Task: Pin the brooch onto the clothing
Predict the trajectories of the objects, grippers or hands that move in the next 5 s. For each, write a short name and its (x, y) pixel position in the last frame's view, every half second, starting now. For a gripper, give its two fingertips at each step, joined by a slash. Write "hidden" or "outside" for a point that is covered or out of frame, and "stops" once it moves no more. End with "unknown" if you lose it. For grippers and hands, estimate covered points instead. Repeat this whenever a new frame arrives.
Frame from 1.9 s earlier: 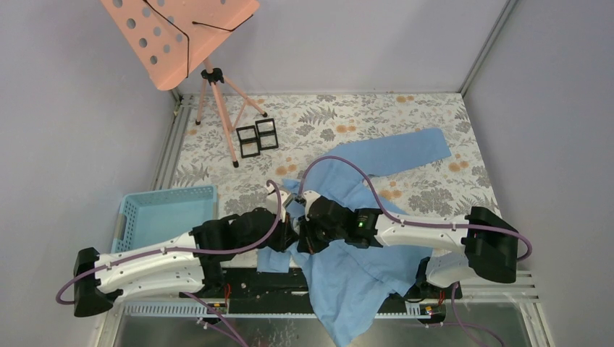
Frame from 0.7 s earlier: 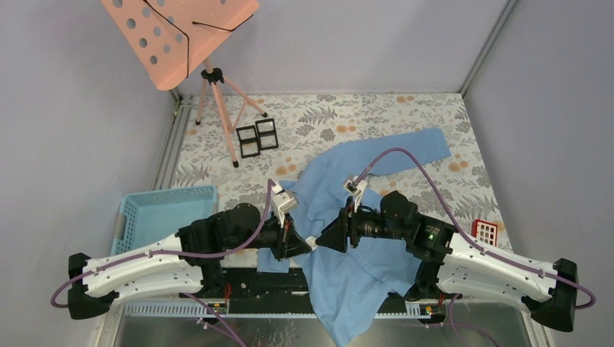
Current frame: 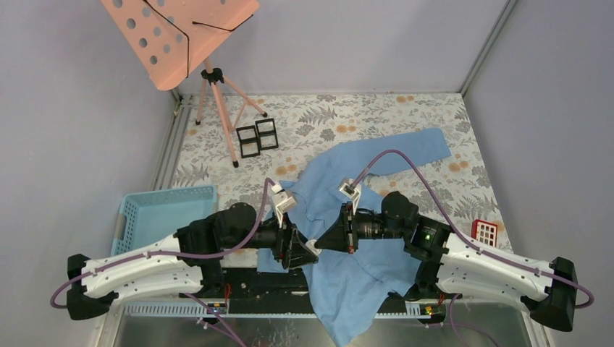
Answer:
dark round brooch with white back: (313, 247) (315, 252) (317, 255) (318, 256) (318, 256) (318, 256) (318, 256) (316, 255) (290, 235) (282, 239) (285, 238)
robot's left gripper: (309, 243)/(318, 258) (307, 241)/(310, 248) (311, 246)/(314, 253) (315, 253)/(316, 256) (314, 253)/(315, 257) (314, 254)/(315, 257) (315, 254)/(315, 257) (315, 256)/(315, 257) (288, 237)/(289, 237) (278, 239)/(279, 240) (284, 239)/(285, 240)
robot's right gripper: (315, 243)/(315, 243) (318, 249)/(318, 249) (318, 252)/(318, 252) (318, 252)/(318, 252) (318, 252)/(318, 252) (318, 252)/(318, 252) (319, 252)/(319, 252) (319, 252)/(319, 252) (323, 237)/(331, 225) (309, 247)/(320, 236) (303, 250)/(313, 241)

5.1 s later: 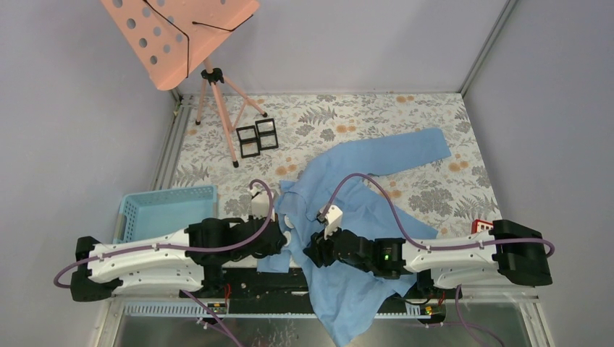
robot's right gripper: (303, 250)/(312, 242) (304, 244)/(304, 244) (298, 246)/(298, 246) (295, 247)/(295, 247) (296, 248)/(296, 248) (304, 237)/(316, 231) (293, 239)/(302, 234) (292, 234)/(292, 234) (291, 236)/(291, 236) stops

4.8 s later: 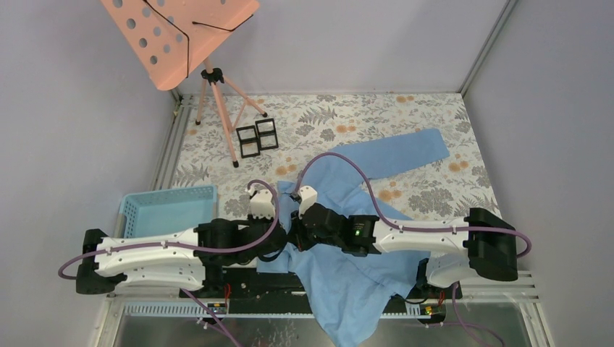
dark round brooch with white back: hidden hidden (286, 229) (294, 234) (301, 238) (304, 239) stops
orange round brooch with white back: hidden hidden (283, 221) (291, 226) (299, 228) (302, 229) stops
robot's left gripper: (283, 232)/(284, 232) (282, 232)/(283, 232) (286, 229)/(287, 230) (294, 236)/(295, 236) (299, 240)/(299, 240) (303, 240)/(303, 241) stops
robot's right gripper: (287, 238)/(287, 238) (287, 238)/(287, 238) (307, 235)/(323, 223) (319, 249)/(328, 230) (309, 250)/(318, 230) (305, 247)/(312, 231) (306, 245)/(311, 232) (306, 246)/(310, 234) (304, 249)/(307, 240) (304, 246)/(306, 240) (305, 243)/(307, 237)

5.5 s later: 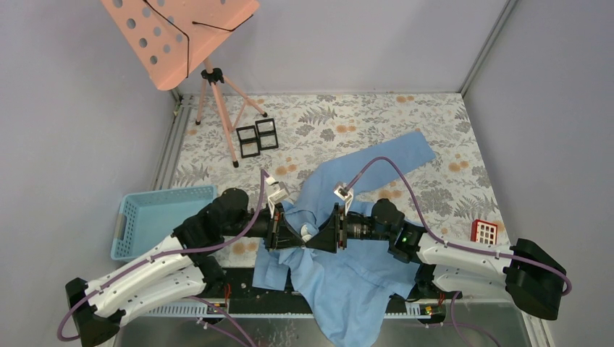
blue shirt: (346, 238) (346, 238) (345, 238) (345, 238) (344, 239) (344, 239) (344, 239) (344, 239) (343, 216) (338, 194) (336, 189)
dark round brooch with white back: (307, 240) (307, 239) (301, 241) (290, 247) (287, 249) (287, 249) (287, 249) (287, 250) (280, 221) (277, 182) (277, 169)
orange round brooch with white back: (305, 230) (305, 229) (299, 231) (289, 234) (286, 235) (286, 235) (286, 235) (286, 236) (278, 209) (274, 171) (274, 159)
robot's left gripper: (305, 243)/(305, 244) (305, 242)/(305, 242) (296, 235)/(305, 246) (272, 206)/(298, 214) (256, 207)/(282, 202) (270, 188)/(294, 180) (285, 189)/(307, 182) (299, 190)/(314, 187) (317, 162)/(318, 162) (303, 113)/(324, 110) (262, 142)/(290, 137)
robot's right gripper: (306, 242)/(308, 237) (307, 241)/(309, 235) (317, 232)/(327, 220) (356, 201)/(383, 193) (374, 186)/(403, 189) (399, 158)/(422, 170) (421, 142)/(440, 157) (419, 144)/(436, 157) (417, 146)/(435, 160) (410, 141)/(429, 153) (368, 156)/(390, 161)

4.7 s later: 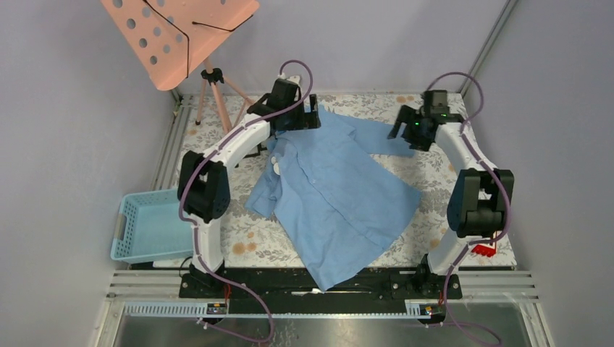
blue shirt: (336, 189) (336, 189) (336, 189) (336, 189) (336, 189) (336, 189) (330, 190) (326, 191) (324, 192) (323, 193) (330, 192)
dark round brooch with white back: (277, 169) (277, 169) (277, 169) (277, 169) (277, 169) (277, 169) (272, 175) (270, 178) (269, 178) (269, 178) (277, 182)
orange round brooch with white back: (274, 159) (274, 159) (274, 159) (274, 159) (274, 159) (274, 159) (269, 166) (266, 169) (266, 169) (266, 169) (273, 172)
robot's left gripper: (294, 125)/(319, 123) (250, 156)/(277, 149) (233, 214)/(255, 205) (244, 211)/(265, 203) (255, 208)/(264, 204) (250, 203)/(250, 202) (221, 197)/(221, 197) (190, 199)/(191, 199) (197, 194)/(225, 183) (226, 183)/(253, 175) (229, 183)/(257, 174)
robot's right gripper: (389, 137)/(410, 146) (366, 168)/(389, 173) (364, 187)/(387, 191) (367, 189)/(390, 194) (368, 192)/(392, 196) (369, 195)/(392, 199) (357, 206)/(379, 207) (365, 215)/(392, 217) (396, 215)/(419, 227) (396, 224)/(410, 231) (403, 219)/(403, 219)

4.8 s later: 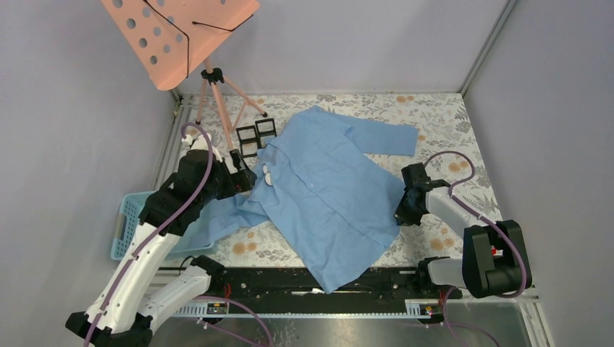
blue shirt: (323, 193) (346, 190) (359, 189) (362, 189) (363, 190) (361, 190) (361, 191) (356, 191) stops
dark round brooch with white back: (269, 178) (295, 189) (313, 194) hidden hidden (320, 199) (320, 199) (319, 200) stops
orange round brooch with white back: (266, 169) (291, 181) (310, 187) hidden (309, 189) (313, 190) (315, 191) (314, 192) (308, 195) stops
robot's left gripper: (228, 183)/(255, 175) (235, 191)/(262, 183) (253, 190)/(279, 185) (281, 204)/(305, 213) (302, 238)/(324, 248) (268, 190)/(297, 187) (276, 206)/(294, 201) (269, 190)/(272, 190) (242, 188)/(271, 186) (244, 189)/(271, 184) (256, 176)/(281, 168)
robot's right gripper: (400, 223)/(400, 223) (434, 203)/(434, 203) (459, 199)/(459, 199) (464, 194)/(464, 194) (465, 193)/(465, 193) (457, 185)/(475, 200) (440, 172)/(463, 190) (420, 178)/(444, 192) (419, 174)/(444, 188) (399, 176)/(423, 186) (377, 189)/(401, 194)

